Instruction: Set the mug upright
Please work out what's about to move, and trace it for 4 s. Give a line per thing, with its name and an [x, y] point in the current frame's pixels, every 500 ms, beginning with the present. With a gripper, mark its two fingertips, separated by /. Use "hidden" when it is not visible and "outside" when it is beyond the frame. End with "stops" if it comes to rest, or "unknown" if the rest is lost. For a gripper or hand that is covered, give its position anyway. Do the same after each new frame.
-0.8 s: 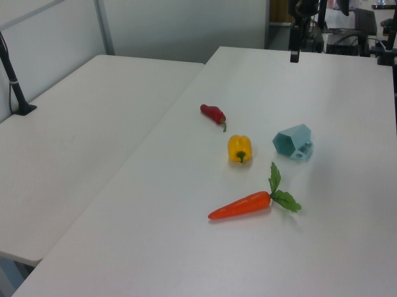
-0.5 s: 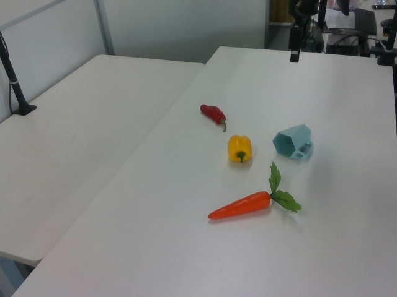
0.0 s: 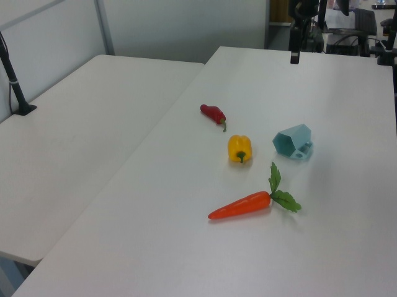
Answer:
light blue faceted mug: [293, 142] [293, 142] [293, 142] [293, 142] [295, 142] [297, 129] [286, 124] [270, 138] [266, 141]
gripper: [301, 50]/[294, 63] [299, 72]/[291, 93] [296, 106]/[287, 132] [292, 121]/[283, 143] [295, 129]/[292, 140] [299, 120]/[299, 122] [288, 110]/[288, 112] [271, 126]/[271, 127] [269, 122]/[268, 129]

